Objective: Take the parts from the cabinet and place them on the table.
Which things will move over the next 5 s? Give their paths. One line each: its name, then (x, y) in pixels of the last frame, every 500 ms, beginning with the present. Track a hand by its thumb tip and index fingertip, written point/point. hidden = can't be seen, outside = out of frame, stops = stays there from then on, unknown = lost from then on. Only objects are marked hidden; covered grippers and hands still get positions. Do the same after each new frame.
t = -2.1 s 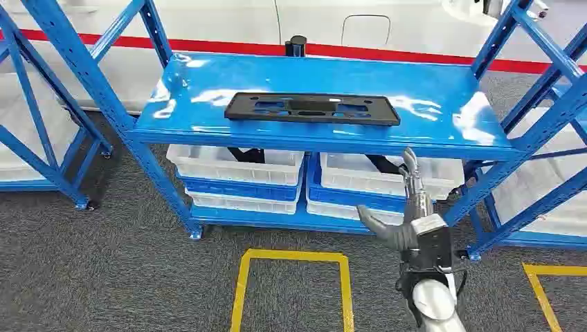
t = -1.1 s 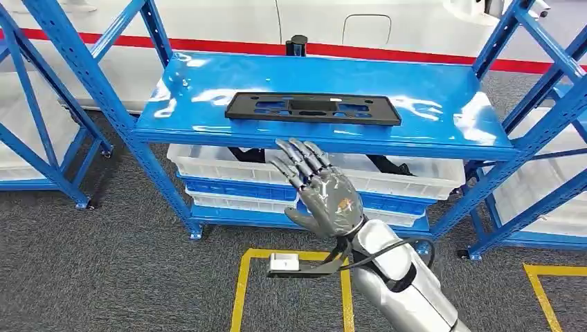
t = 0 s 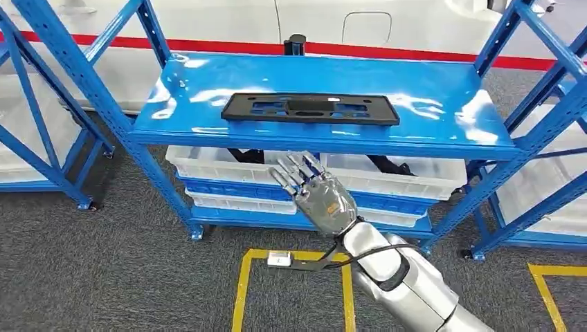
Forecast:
black license plate bracket: (310, 108) (299, 116) (313, 124) (318, 129) (323, 135) (320, 140) (319, 150) (316, 159) (323, 167) (310, 175) (321, 181)
right robot hand: (297, 206)/(270, 170) (326, 186)/(312, 134) (329, 187)/(318, 134) (327, 190)/(316, 137) (326, 193)/(315, 140) (326, 194)/(314, 140) (325, 194)/(314, 141) (326, 196)/(315, 144) (325, 200)/(313, 148) (321, 206)/(306, 156) (305, 222)/(278, 177)

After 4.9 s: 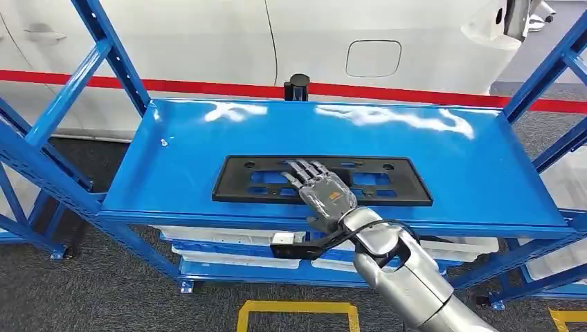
black license plate bracket: (321, 181) (321, 180) (324, 175) (323, 171) (323, 168) (323, 166) (323, 166) (323, 166) (323, 166) (324, 164) (325, 161)
right robot hand: (308, 220)/(283, 173) (296, 224)/(271, 189) (305, 208)/(293, 186) (311, 196)/(300, 161) (317, 185)/(307, 136) (319, 188)/(308, 133) (318, 199)/(306, 146) (316, 205)/(302, 154) (311, 188)/(295, 143) (311, 179)/(296, 141) (313, 175)/(302, 146)

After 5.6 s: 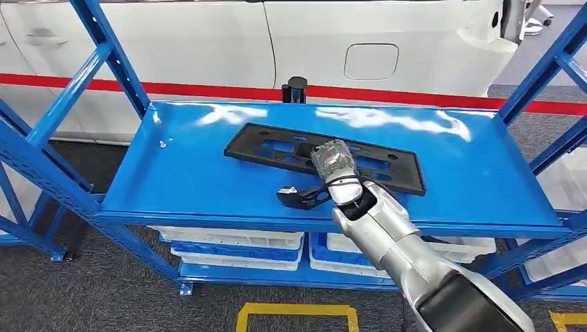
black license plate bracket: (327, 158) (323, 159) (311, 137) (338, 132) (374, 134) (411, 135) (411, 141) (412, 148) (405, 163) (392, 200) (405, 172)
right robot hand: (316, 170)/(310, 152) (313, 170)/(306, 154) (316, 164)/(307, 140) (331, 178)/(335, 155) (349, 198)/(370, 179) (366, 217)/(405, 202) (366, 228)/(405, 213) (365, 239)/(405, 223) (361, 253)/(399, 236) (356, 275)/(390, 258) (362, 260)/(397, 242)

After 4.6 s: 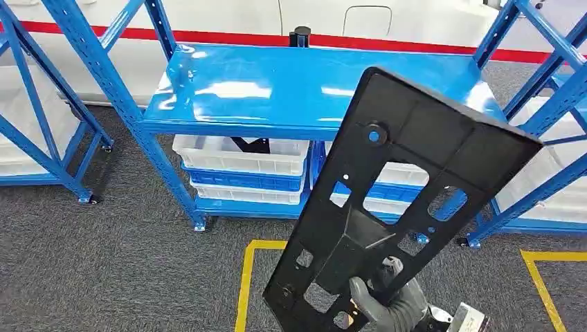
black license plate bracket: (390, 207) (409, 163) (413, 160) (408, 157) (404, 156) (401, 158) (400, 162) (401, 168) (410, 175) (413, 177) (414, 168)
right robot hand: (355, 280)/(388, 262) (363, 255)/(399, 238) (368, 253)/(405, 235) (362, 250)/(400, 232) (358, 250)/(394, 233) (356, 252)/(391, 235) (355, 255)/(390, 238) (354, 260)/(390, 243) (361, 271)/(398, 254) (362, 273)/(401, 258) (364, 267)/(402, 250)

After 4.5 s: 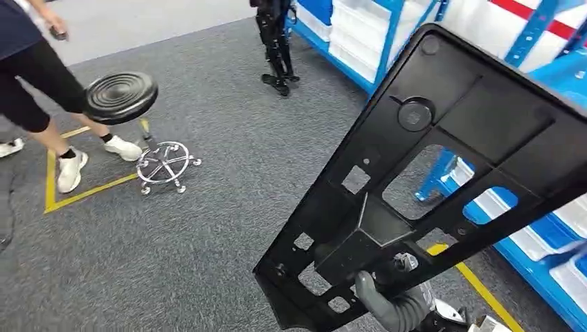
black license plate bracket: (413, 177) (414, 168) (412, 163) (415, 165) (416, 164) (416, 164) (418, 166) (420, 169) (420, 169) (417, 167) (418, 163)
right robot hand: (362, 273)/(401, 258) (364, 267)/(402, 250) (364, 262)/(402, 244) (367, 262)/(405, 244) (368, 261)/(406, 243) (368, 261)/(406, 243) (370, 263)/(408, 245) (371, 265)/(410, 247) (371, 265)/(410, 247) (370, 262)/(408, 244) (372, 258)/(409, 240)

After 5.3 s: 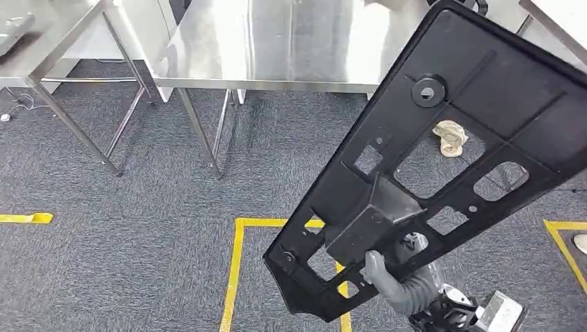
black license plate bracket: (420, 160) (421, 165) (422, 170) (421, 169) (418, 164) (412, 164) (402, 165) (363, 169) (245, 180) (151, 197) (184, 210)
right robot hand: (372, 253)/(410, 237) (374, 254)/(410, 238) (375, 254)/(411, 240) (373, 253)/(409, 239) (369, 252)/(406, 237) (365, 251)/(402, 236) (359, 250)/(394, 235) (335, 243)/(366, 228) (273, 236)/(292, 212) (214, 235)/(210, 208) (223, 235)/(211, 210)

